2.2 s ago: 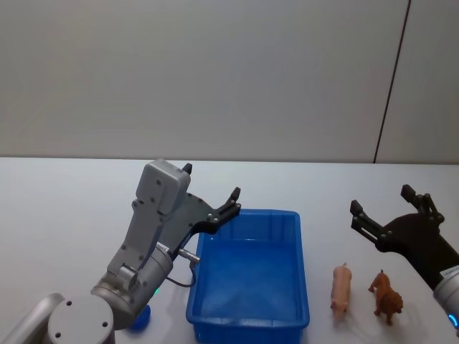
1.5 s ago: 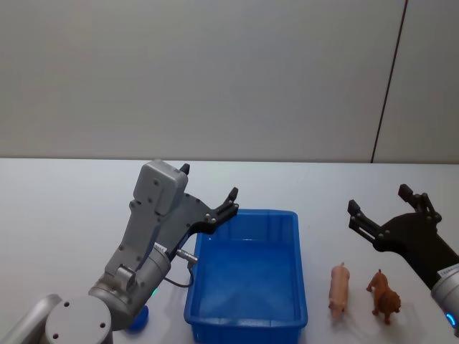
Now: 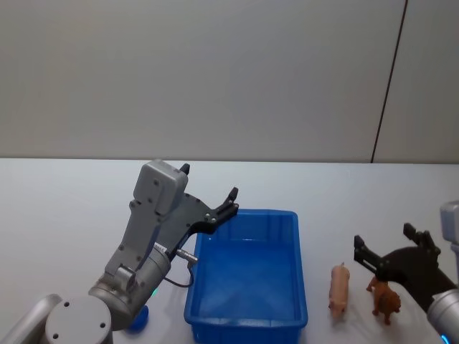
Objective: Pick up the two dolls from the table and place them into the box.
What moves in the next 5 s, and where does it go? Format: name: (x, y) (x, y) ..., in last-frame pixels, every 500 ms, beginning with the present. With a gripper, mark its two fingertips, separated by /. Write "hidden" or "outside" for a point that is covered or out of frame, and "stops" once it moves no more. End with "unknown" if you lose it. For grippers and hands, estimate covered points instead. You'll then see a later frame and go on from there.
brown toy lion: (386, 297) (387, 297) (387, 297) (388, 297) (384, 288) (372, 253) (334, 232) (283, 260) (230, 299) stops
robot's right gripper: (356, 243)/(402, 230) (352, 276)/(396, 262) (358, 295)/(403, 281) (368, 303)/(401, 293) (370, 295)/(388, 289) (359, 261)/(379, 255) (324, 239)/(343, 230) (272, 249)/(288, 239) (244, 262)/(276, 242) (265, 257)/(305, 236) (307, 262)/(350, 244)

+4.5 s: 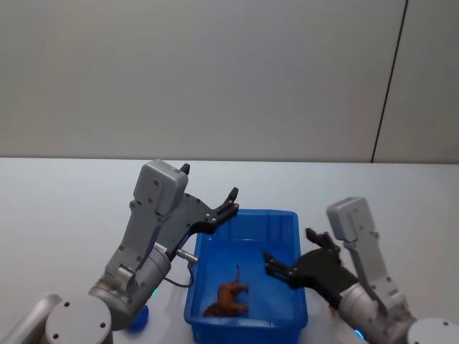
pink toy pig: (340, 291) (340, 291) (340, 291) (340, 291) (340, 291) (340, 291) (340, 291) (340, 285) (328, 265) (315, 249) (292, 255)
robot's right gripper: (265, 257)/(305, 236) (307, 262)/(350, 244) (321, 280)/(364, 264) (314, 294)/(357, 279) (307, 304)/(349, 290) (312, 305)/(354, 292) (323, 301)/(362, 289) (327, 301)/(346, 295) (319, 292)/(334, 287) (303, 252)/(319, 247) (268, 235)/(289, 226)

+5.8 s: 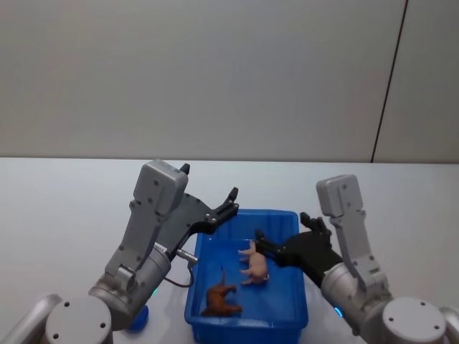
robot's left gripper: (185, 166)/(231, 188) (185, 166)/(231, 188) (185, 166)/(231, 189) (165, 174)/(212, 193) (129, 207)/(176, 222) (108, 243)/(155, 255) (105, 265)/(150, 276) (114, 271)/(157, 281) (115, 278)/(157, 286) (114, 284)/(156, 291) (118, 288)/(149, 292)
robot's right gripper: (259, 235)/(300, 219) (306, 232)/(351, 220) (335, 235)/(383, 225) (345, 237)/(394, 228) (348, 237)/(397, 228) stops

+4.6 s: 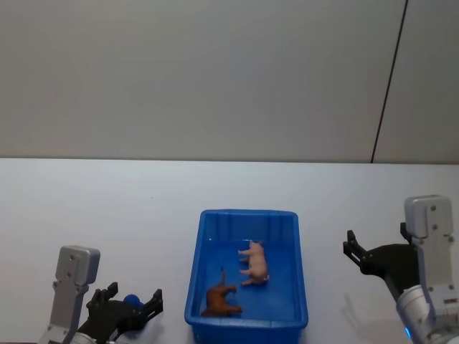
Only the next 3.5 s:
round blue toy: (134, 314) (134, 314) (131, 313) (133, 295) (161, 257) (189, 220) (228, 218) (272, 268)
robot's left gripper: (114, 285)/(156, 292) (120, 289)/(146, 292) (123, 295)/(135, 296) (127, 277)/(135, 278) (146, 231)/(153, 233) (182, 197)/(188, 200) (216, 179)/(233, 190) (246, 169)/(277, 195)

